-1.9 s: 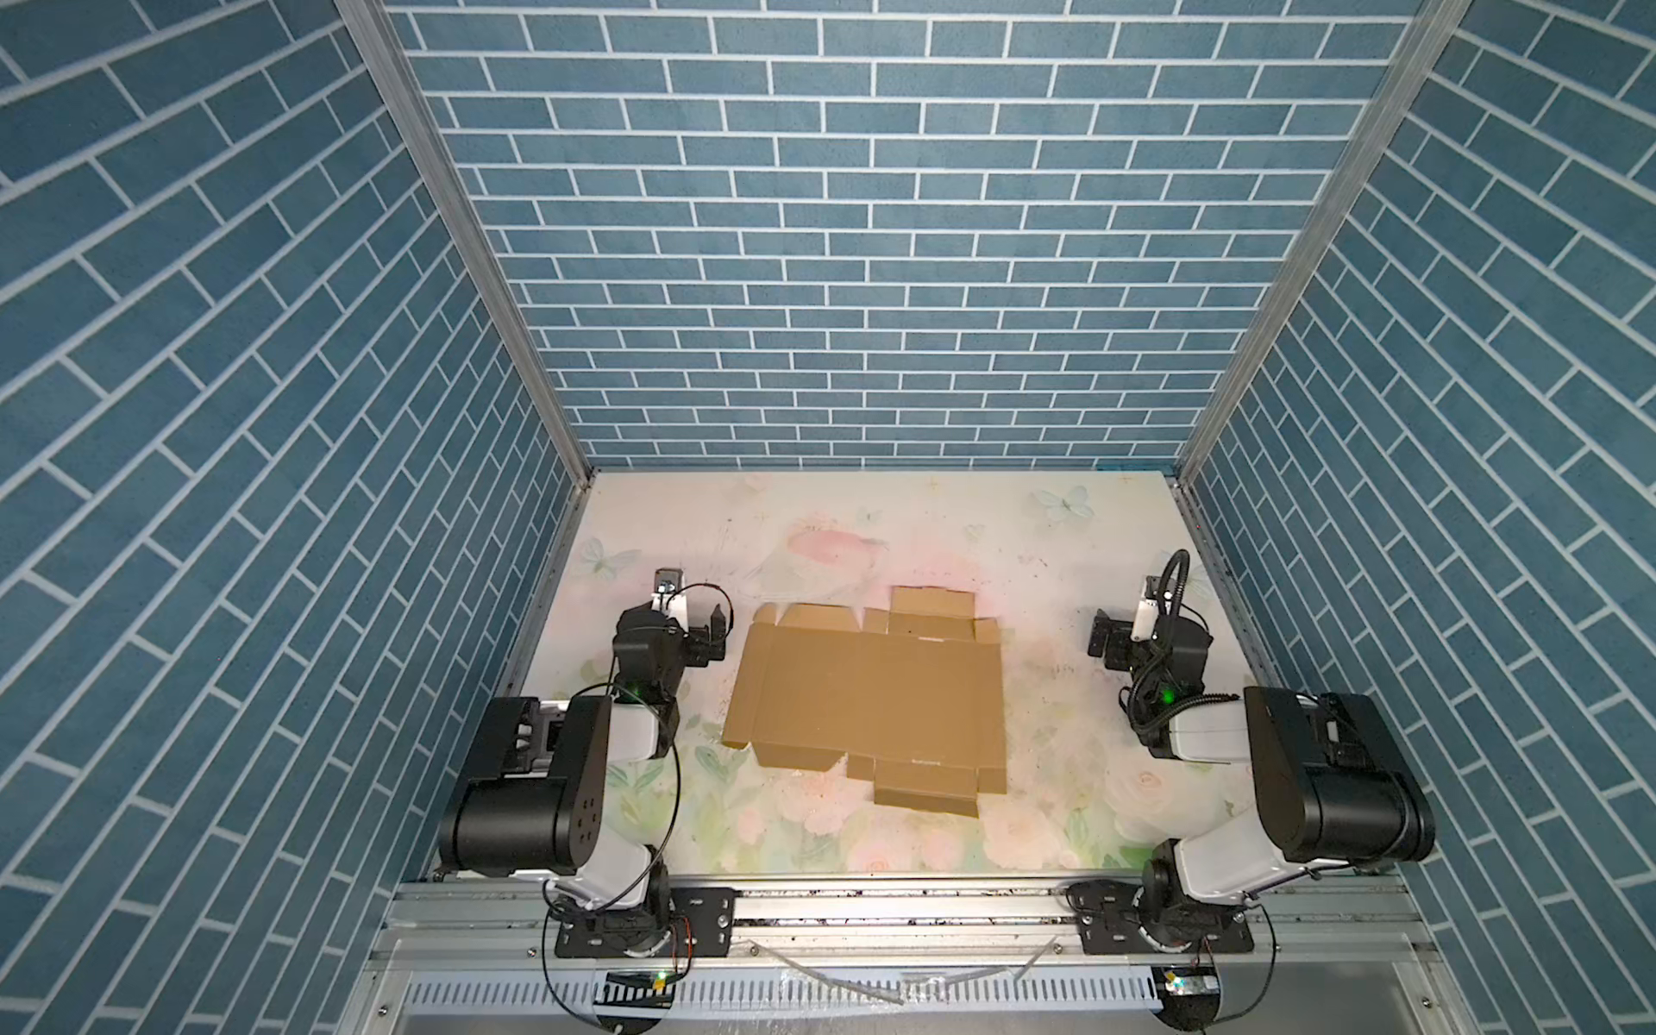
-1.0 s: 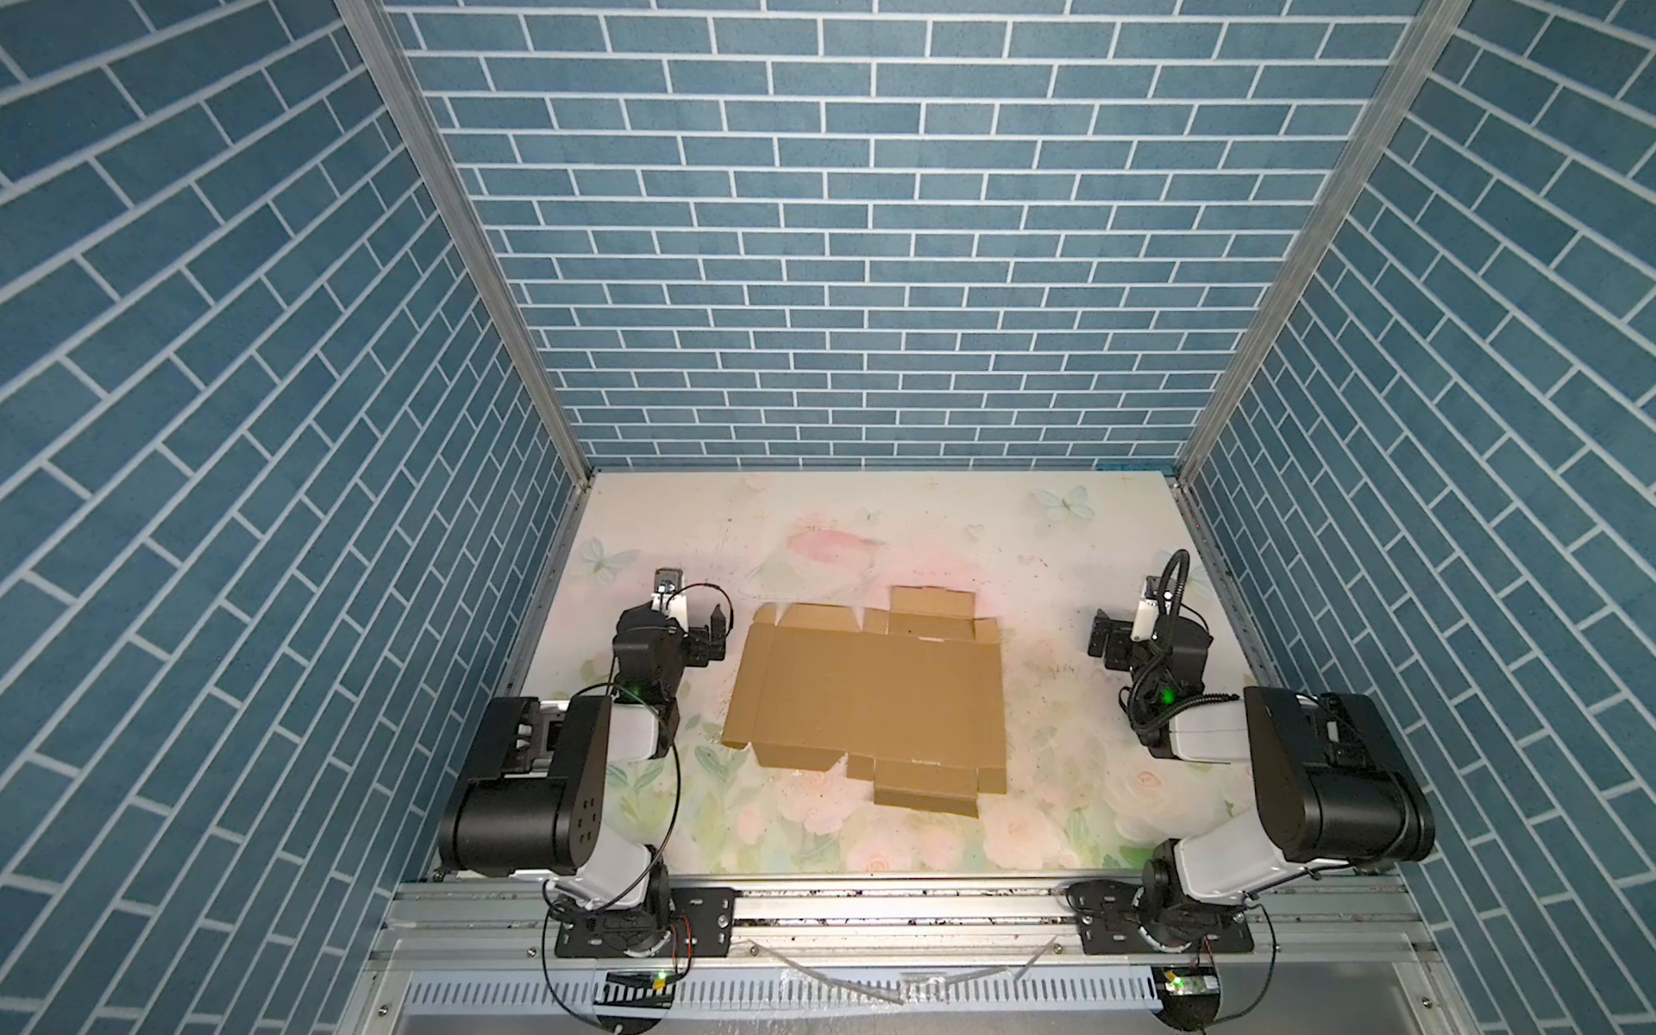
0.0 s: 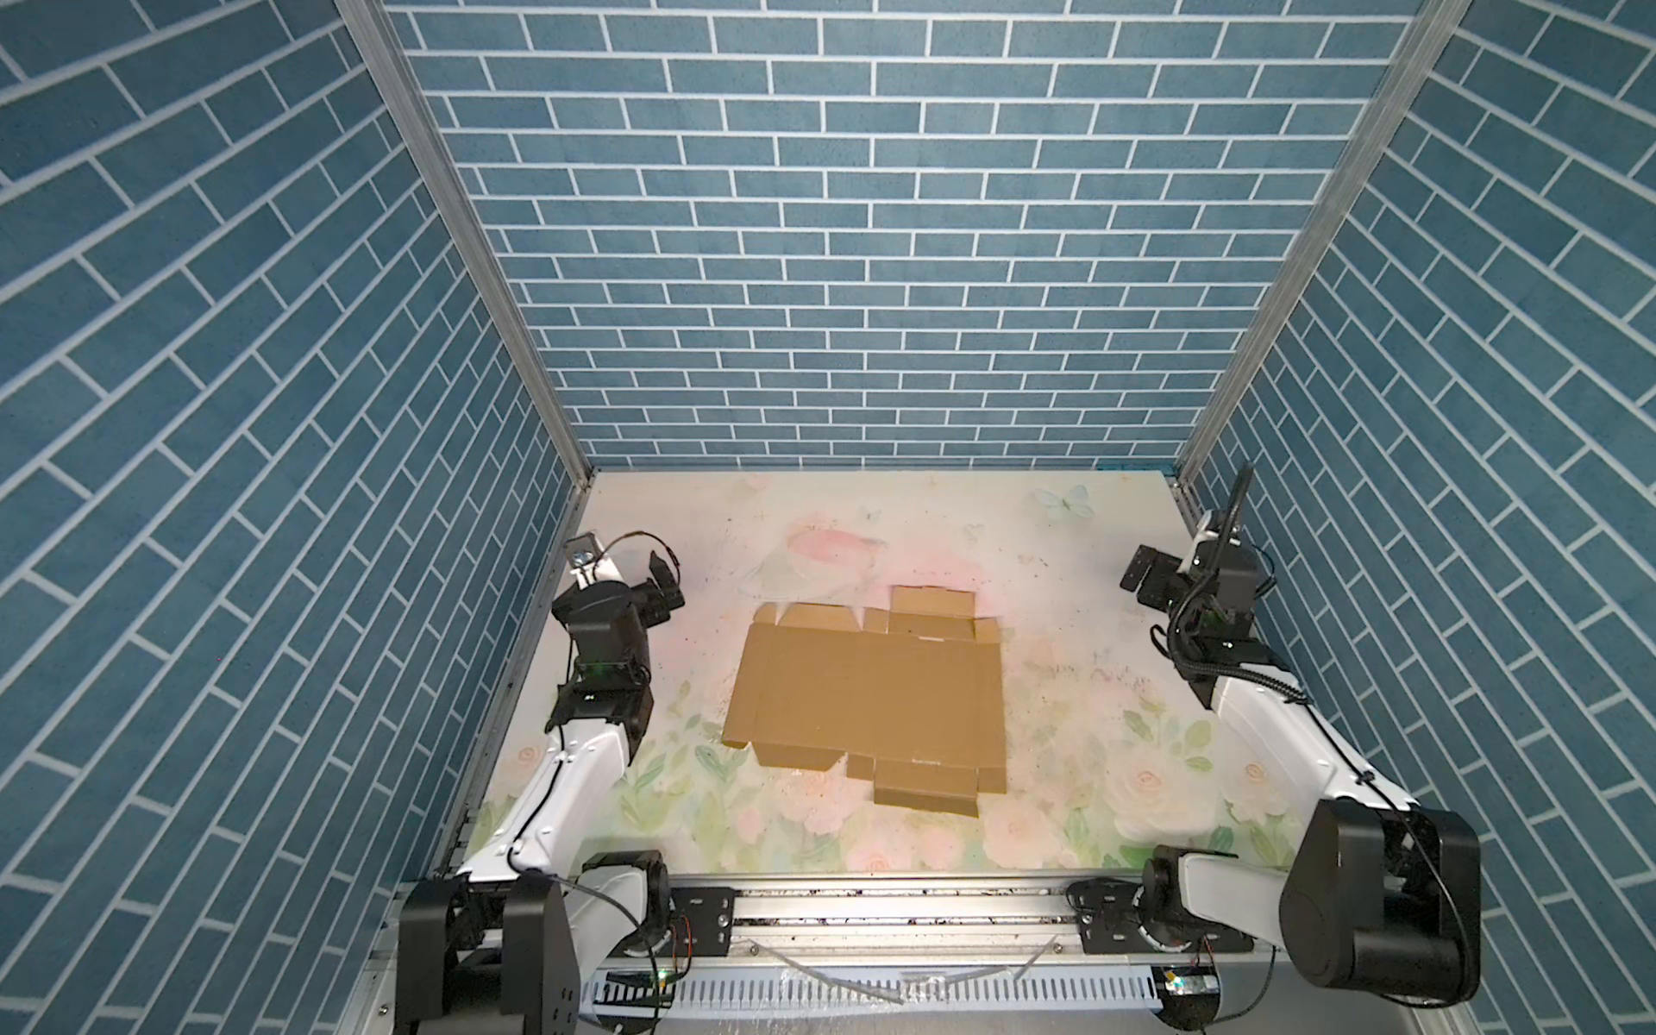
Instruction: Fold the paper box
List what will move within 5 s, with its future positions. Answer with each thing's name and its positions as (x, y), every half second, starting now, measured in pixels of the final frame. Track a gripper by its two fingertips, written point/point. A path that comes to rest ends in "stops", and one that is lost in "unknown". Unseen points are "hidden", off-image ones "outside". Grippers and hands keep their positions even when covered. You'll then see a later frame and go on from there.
brown cardboard box blank: (872, 699) (872, 699) (872, 699) (870, 699) (869, 697) (884, 688) (908, 671) stops
robot's left gripper: (587, 580)/(655, 556) (651, 588)/(713, 567) (761, 635)/(788, 630) (779, 656)/(780, 656) (778, 680)/(779, 680) (793, 692)/(794, 692) (832, 714)/(833, 714) (850, 715)/(851, 715) (830, 719)/(830, 719) (837, 729)/(838, 729) (881, 757)/(882, 757)
robot's right gripper: (1139, 552)/(1204, 576) (1029, 630)/(1051, 633) (976, 698)/(976, 698) (948, 712)/(949, 712) (945, 680)/(945, 681) (936, 652)/(936, 652) (916, 612)/(916, 612) (934, 603)/(934, 603) (976, 634)/(977, 634) (968, 636)/(968, 636) (942, 612)/(942, 612)

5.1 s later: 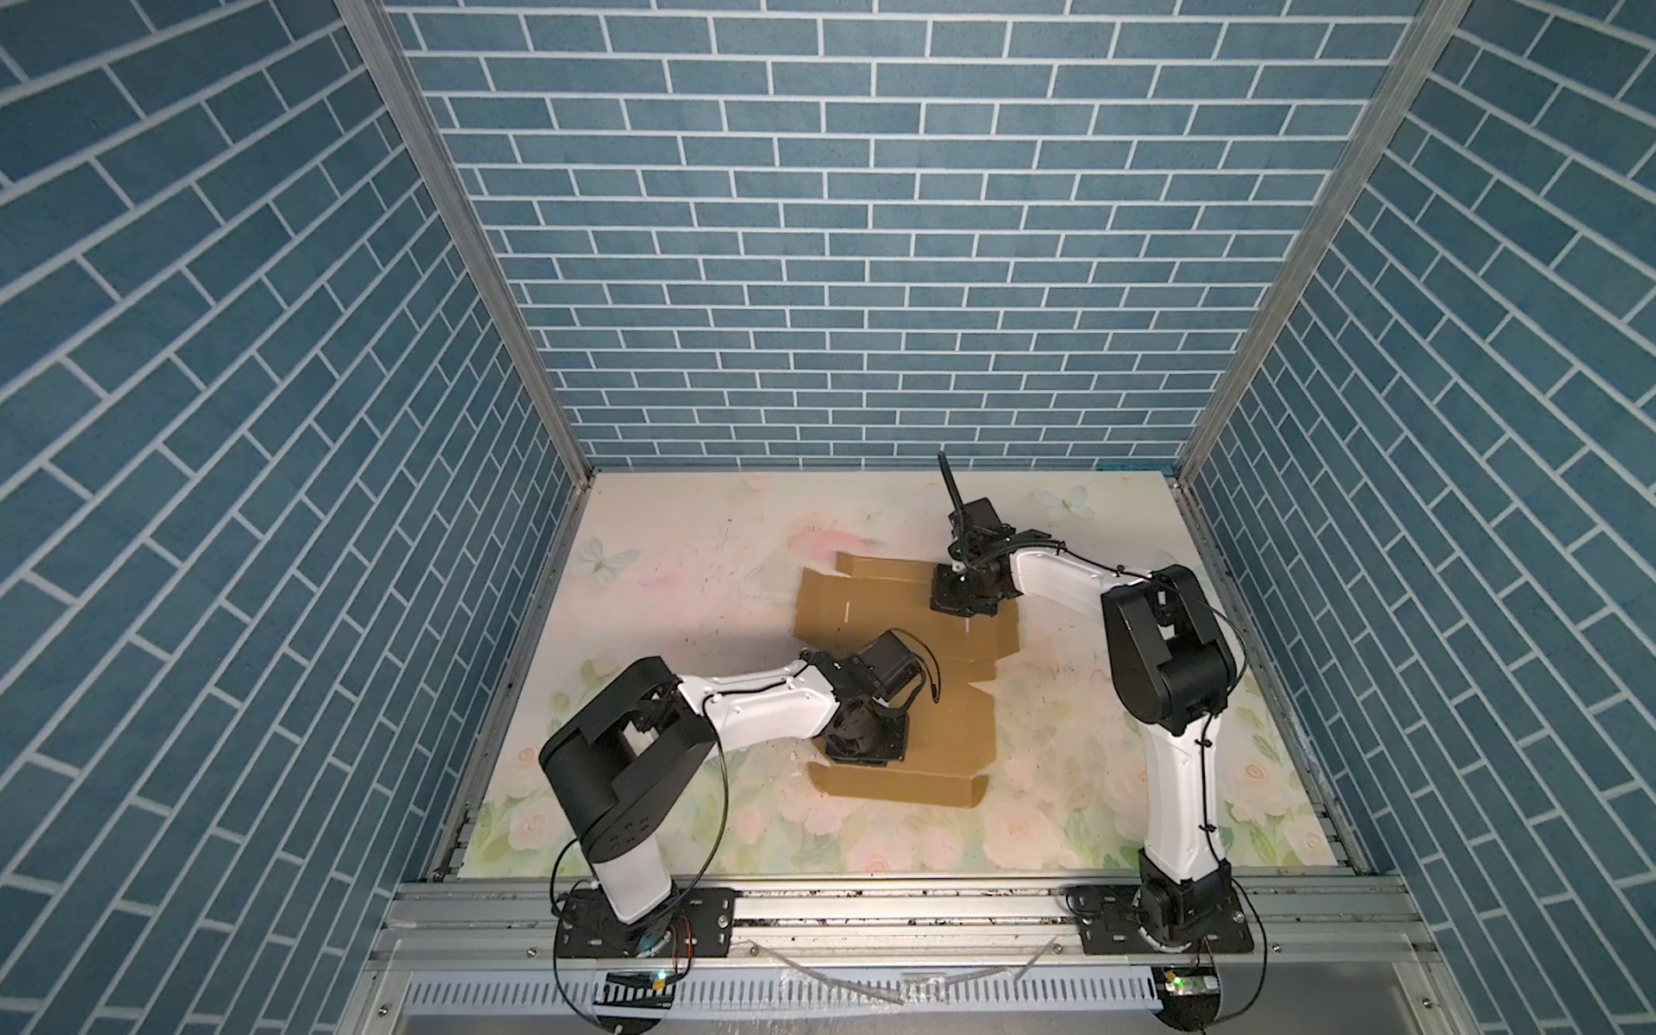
robot's left gripper: (888, 758)/(890, 758) (890, 701)/(916, 701) (793, 630)/(829, 623) (778, 618)/(811, 612) (796, 619)/(817, 614) (810, 612)/(814, 611) (813, 623)/(815, 623) stops
robot's right gripper: (936, 608)/(937, 608) (932, 600)/(941, 601) (931, 600)/(956, 602) (909, 627)/(935, 628) (910, 631)/(935, 633) (882, 637)/(915, 637) (841, 635)/(880, 633) (821, 650)/(862, 646) (816, 661)/(856, 656) (824, 662)/(862, 655) (837, 645)/(872, 641)

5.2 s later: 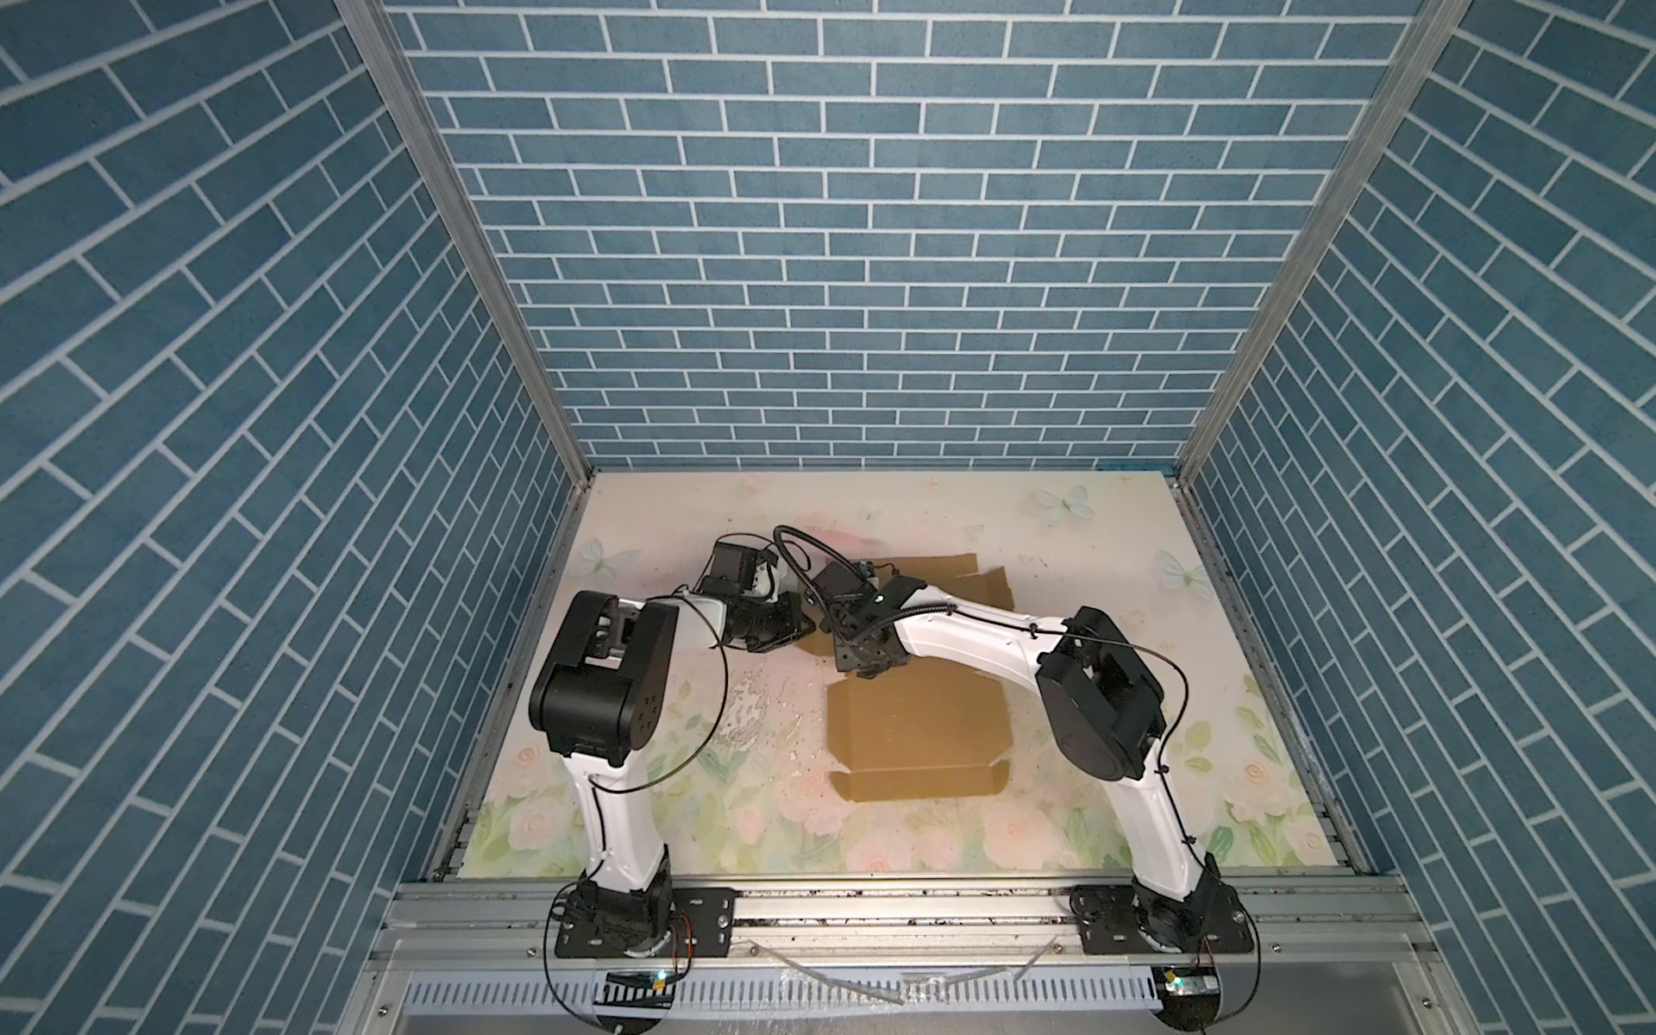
robot's right gripper: (849, 651)/(884, 648) (858, 642)/(893, 641) (884, 591)/(917, 599) (902, 547)/(933, 570) (912, 538)/(934, 569) (910, 527)/(926, 558) (902, 508)/(916, 540) (897, 517)/(911, 545) (899, 522)/(905, 537) (897, 537)/(903, 550) (898, 538)/(900, 544)

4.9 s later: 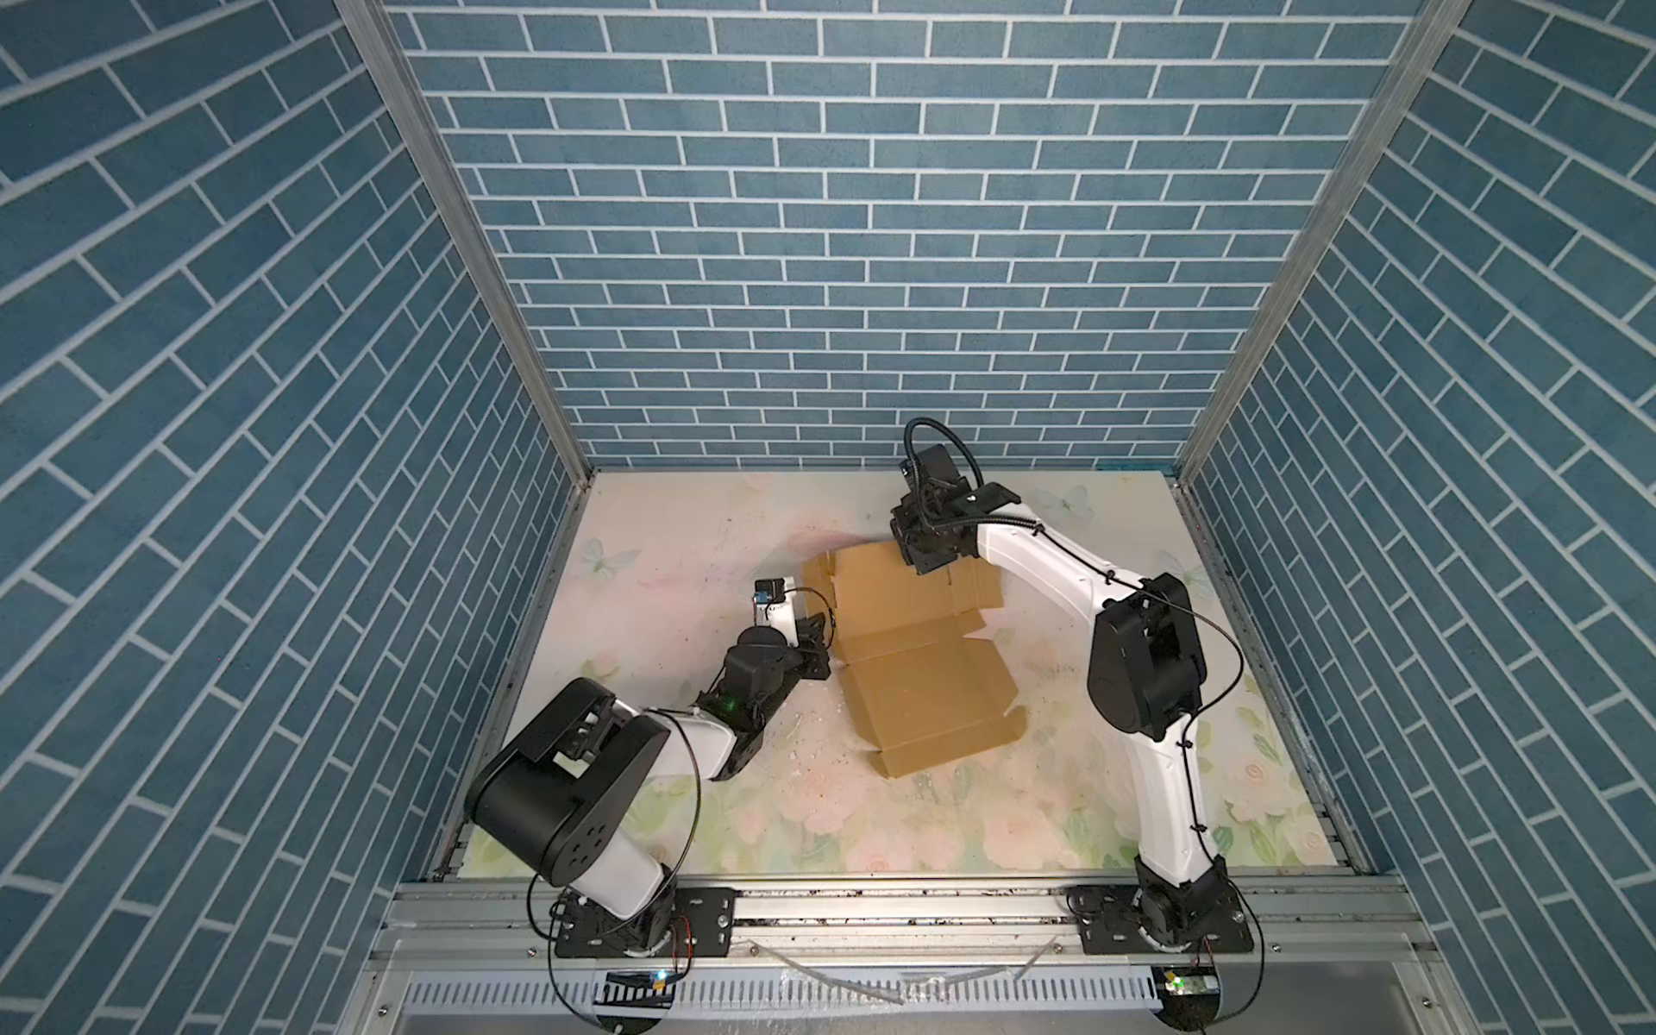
brown cardboard box blank: (911, 647) (925, 654) (941, 664) (950, 665) (944, 651) stops
robot's left gripper: (822, 617)/(824, 617) (828, 617)/(829, 617) (816, 609)/(831, 609) (798, 606)/(818, 607) (785, 623)/(809, 623) (792, 653)/(814, 655) (814, 681)/(835, 685) (836, 675)/(857, 682) (848, 665)/(868, 672) (860, 666)/(878, 673) (862, 661)/(881, 667)

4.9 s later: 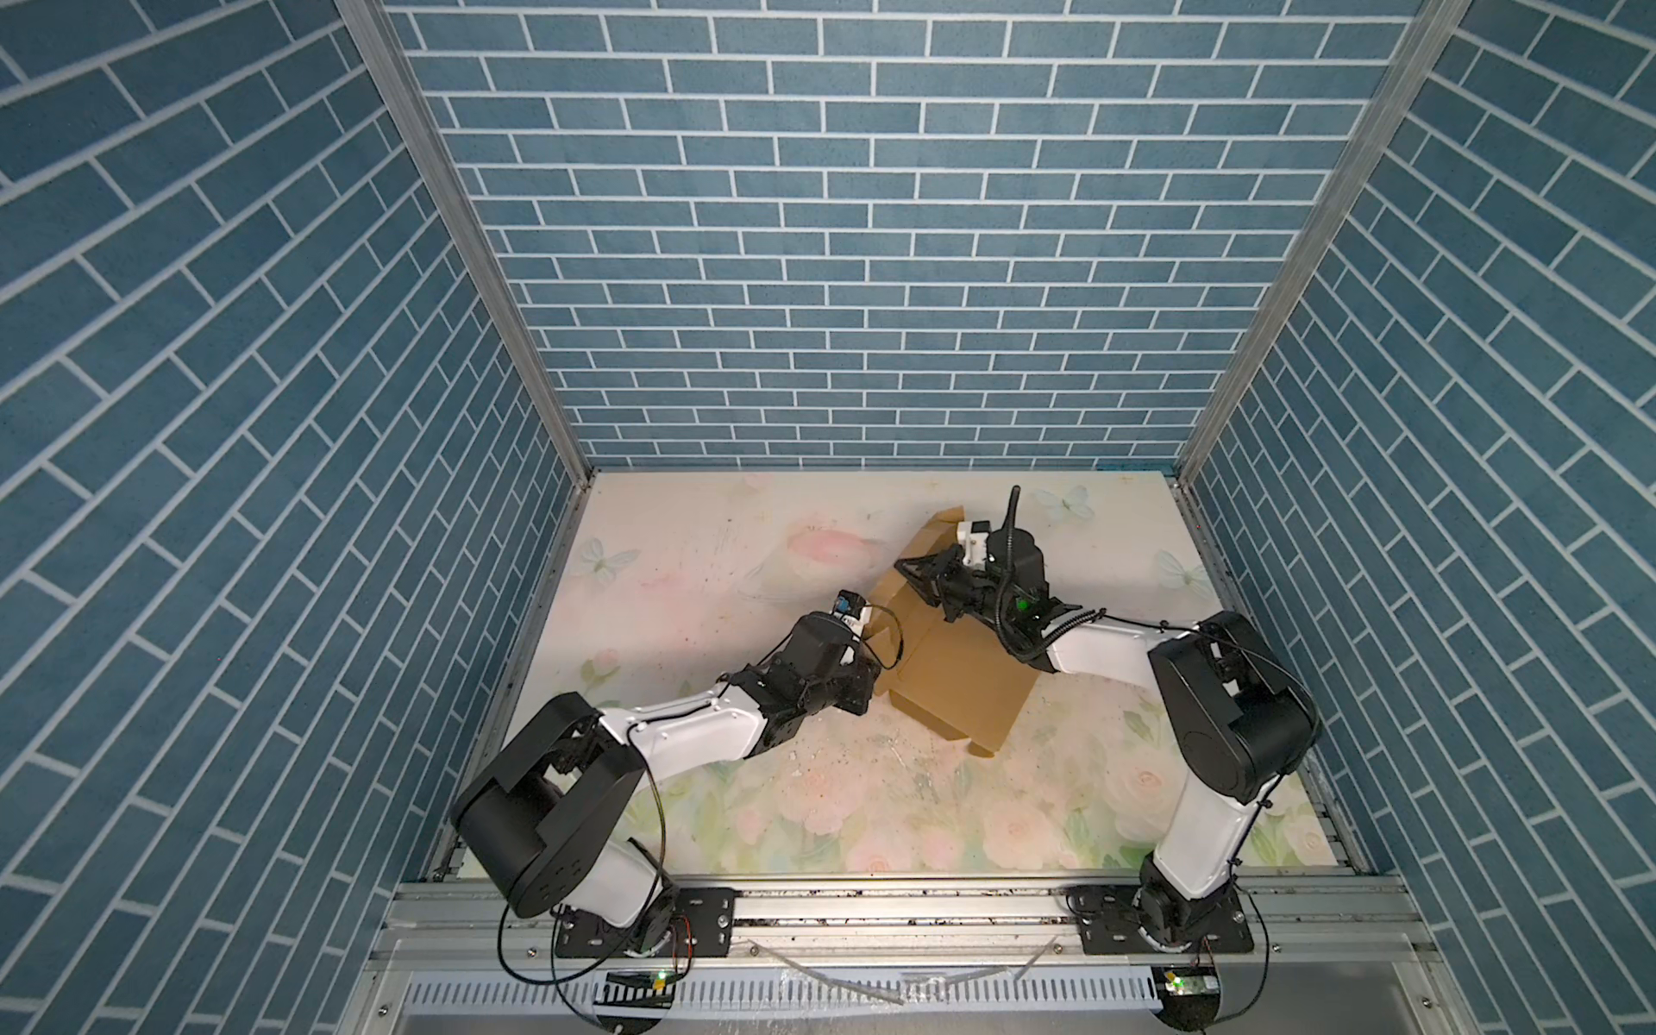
brown cardboard box blank: (952, 642) (956, 644) (961, 644) (963, 645) (963, 646) (962, 648) (959, 653) (955, 660) (950, 667) (937, 682) (932, 690)
robot's right gripper: (898, 563)/(898, 564) (902, 567)/(902, 567) (908, 567)/(908, 567) (910, 567)/(910, 568) (912, 568)/(913, 569) (913, 569)/(913, 570) (914, 570)/(915, 570) (907, 577)/(909, 582) (910, 582)/(915, 595) (919, 578)/(929, 597) (935, 593)/(951, 615)

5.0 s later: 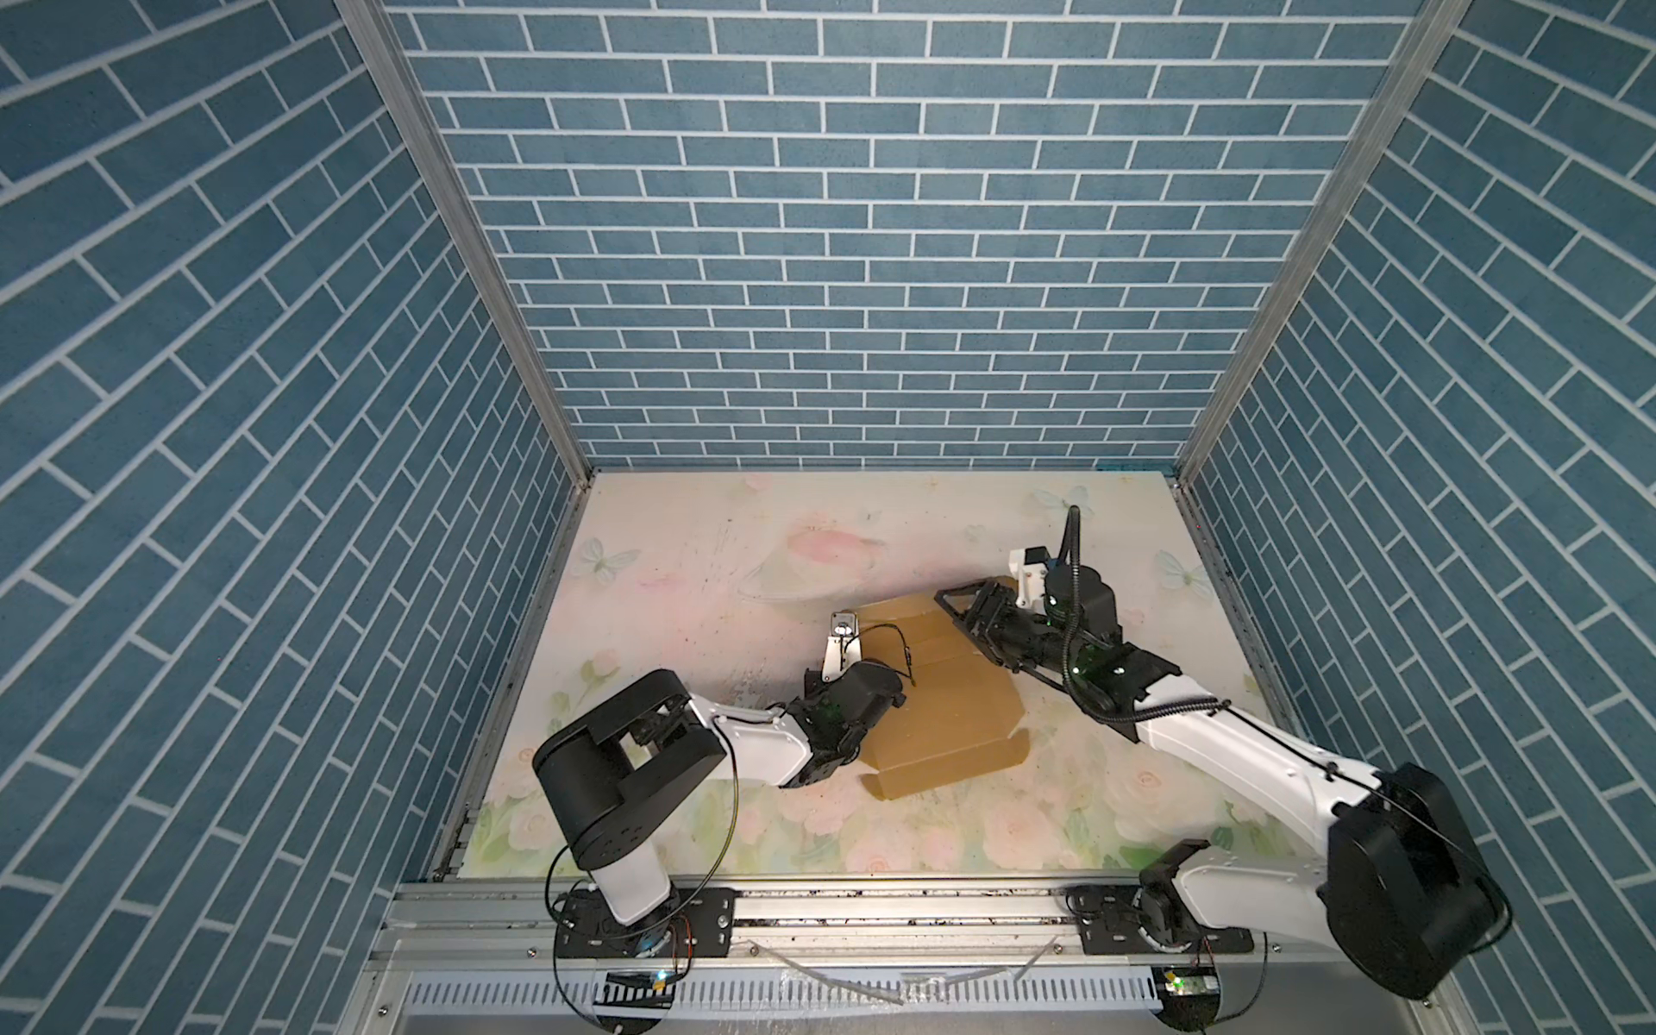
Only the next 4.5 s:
robot's right gripper: (938, 595)/(954, 617) (946, 607)/(966, 621) (920, 590)/(926, 593) (921, 583)/(925, 586) (920, 604)/(921, 605) stops

